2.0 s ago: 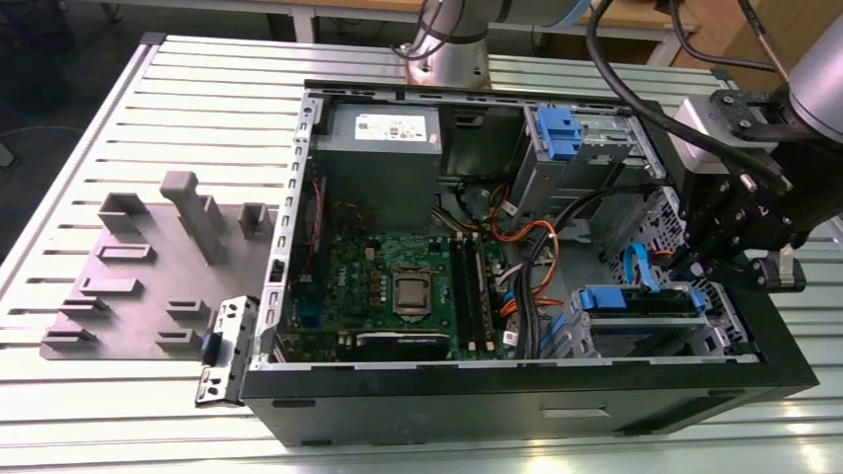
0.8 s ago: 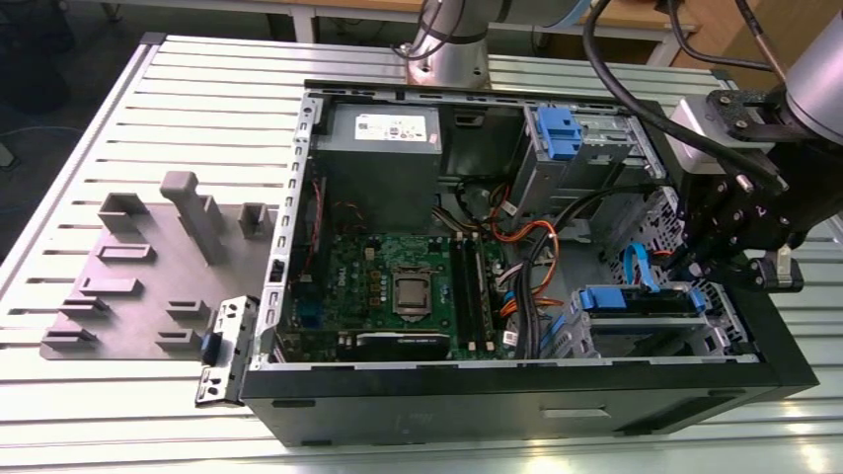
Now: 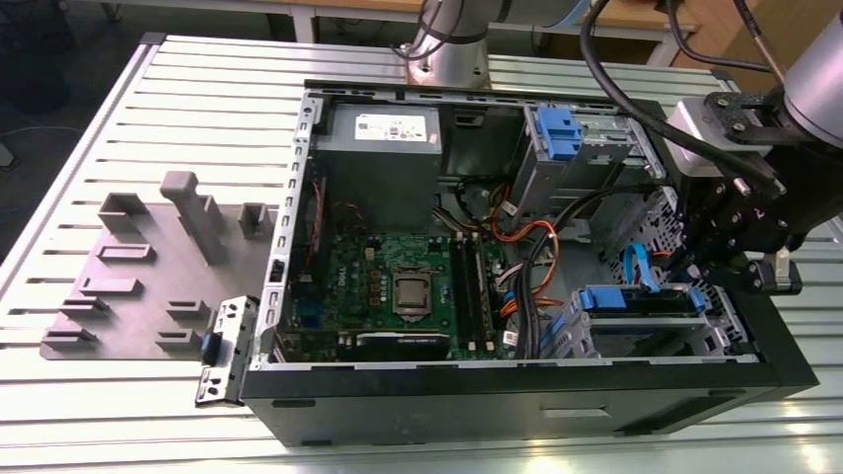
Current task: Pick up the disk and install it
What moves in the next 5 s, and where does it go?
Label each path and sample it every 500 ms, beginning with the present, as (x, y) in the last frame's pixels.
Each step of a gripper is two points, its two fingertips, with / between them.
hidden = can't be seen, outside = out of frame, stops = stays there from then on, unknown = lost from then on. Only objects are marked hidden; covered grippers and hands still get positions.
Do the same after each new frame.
robot gripper: (668, 278)/(663, 266) (665, 278)/(659, 267) (661, 279)/(656, 267) (663, 284)/(658, 272) (660, 286)/(655, 275) (659, 289)/(654, 277) (659, 291)/(653, 279) stops

